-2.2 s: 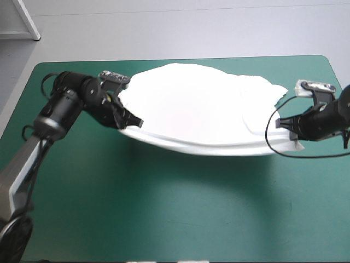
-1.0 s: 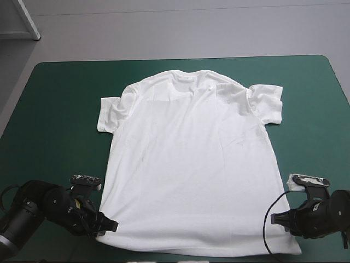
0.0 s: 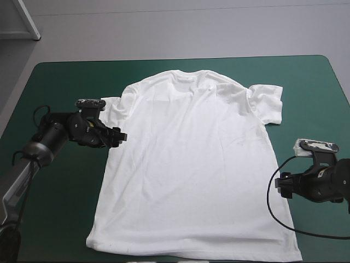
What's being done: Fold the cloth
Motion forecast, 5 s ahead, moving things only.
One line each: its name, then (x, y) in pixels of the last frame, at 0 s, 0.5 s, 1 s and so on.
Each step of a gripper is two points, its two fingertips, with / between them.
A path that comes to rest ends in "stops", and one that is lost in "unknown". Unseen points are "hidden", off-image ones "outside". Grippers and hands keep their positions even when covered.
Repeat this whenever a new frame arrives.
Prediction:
white T-shirt: (193, 172) (193, 172) (193, 172) (193, 172) (193, 172) (191, 119) (189, 81) (187, 46) (191, 82) (191, 117) (187, 151)
left gripper: (118, 145)/(116, 131) (125, 143)/(123, 131) (124, 139)/(123, 135) (124, 138)/(123, 136) (124, 138)/(123, 136) (90, 73)/(90, 70) (91, 46)/(90, 44) (96, 22)/(95, 19) (112, 69)/(112, 67) (112, 126)/(111, 124) (100, 187)/(99, 186)
right gripper: (285, 197)/(285, 175) (284, 191)/(284, 171) (268, 157)/(269, 140) (256, 141)/(256, 127) (253, 133)/(253, 130) (280, 82)/(280, 80) (277, 42)/(277, 40) (272, 11)/(272, 9) (264, 59)/(264, 57) (265, 115)/(265, 113) (273, 176)/(273, 174)

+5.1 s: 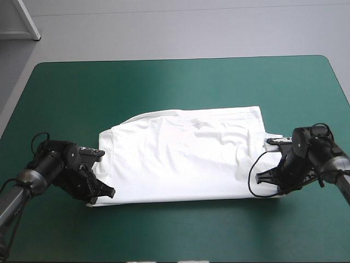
left gripper: (97, 201)/(97, 199) (105, 190)/(104, 177) (100, 171)/(100, 156) (91, 176)/(89, 164) (95, 182)/(94, 177) (93, 182)/(93, 179) (82, 170)/(81, 168) (110, 170)/(110, 168) (149, 187)/(150, 185) (148, 187)/(154, 172) (133, 162)/(136, 146)
right gripper: (275, 190)/(275, 187) (268, 178)/(267, 164) (268, 154)/(266, 137) (271, 153)/(269, 134) (272, 153)/(270, 134) (272, 153)/(270, 134) (272, 153)/(270, 134) (272, 153)/(270, 134) (272, 153)/(270, 134) (272, 161)/(270, 143) (277, 168)/(276, 151)

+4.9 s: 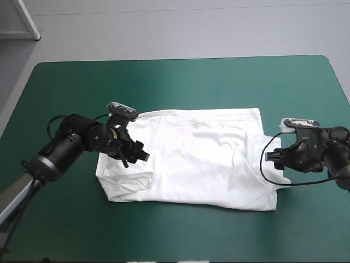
left gripper: (136, 162)/(139, 146) (119, 163)/(122, 145) (109, 165)/(111, 145) (106, 164)/(108, 144) (106, 164)/(108, 144) (106, 165)/(108, 145) (111, 178)/(113, 161) (117, 192)/(118, 176) (122, 200)/(123, 187) (126, 198)/(126, 191) (127, 192)/(127, 190)
right gripper: (278, 169)/(277, 152) (271, 161)/(271, 147) (270, 150)/(271, 147) (268, 147)/(268, 145) (254, 147)/(254, 145) (217, 159)/(217, 156) (237, 174)/(235, 164) (256, 189)/(253, 171) (268, 203)/(264, 181) (264, 209)/(260, 191) (256, 206)/(254, 193)

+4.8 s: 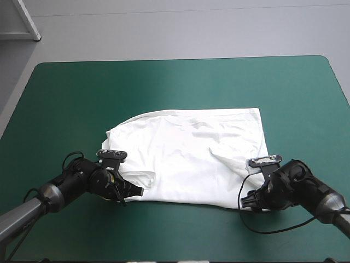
white T-shirt: (189, 158) (187, 155) (185, 151) (181, 139) (179, 132) stops
left gripper: (129, 196)/(129, 193) (125, 187)/(125, 185) (121, 179)/(121, 176) (125, 144)/(125, 142) (126, 121)/(126, 119) (128, 119)/(128, 113) (132, 114)/(131, 105) (163, 122)/(163, 120) (177, 130)/(177, 128) (184, 134)/(184, 132) (185, 135)/(185, 133)
right gripper: (256, 211)/(254, 196) (255, 200)/(253, 190) (253, 188)/(253, 185) (243, 143)/(243, 141) (237, 120)/(237, 118) (232, 116)/(230, 105) (238, 111)/(236, 96) (257, 118)/(257, 101) (251, 127)/(252, 112) (245, 129)/(246, 117) (242, 124)/(242, 118)

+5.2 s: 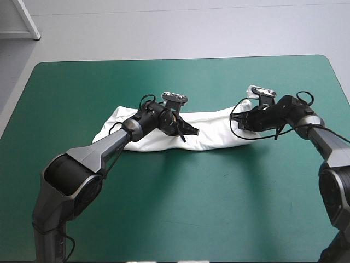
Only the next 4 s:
white T-shirt: (178, 130) (177, 121) (170, 118) (161, 115) (153, 122) (144, 130) (141, 133) (141, 132) (223, 111)
left gripper: (185, 135)/(185, 133) (187, 135)/(187, 133) (171, 141)/(171, 138) (132, 152)/(133, 146) (103, 180)/(100, 164) (76, 213)/(68, 186) (70, 245)/(61, 212) (70, 254)/(61, 220) (70, 254)/(61, 221)
right gripper: (241, 122)/(241, 119) (230, 99)/(230, 96) (213, 93)/(213, 90) (192, 91)/(192, 89) (177, 100)/(176, 93) (164, 112)/(161, 99) (165, 130)/(162, 117) (168, 133)/(166, 128) (248, 109)/(247, 106)

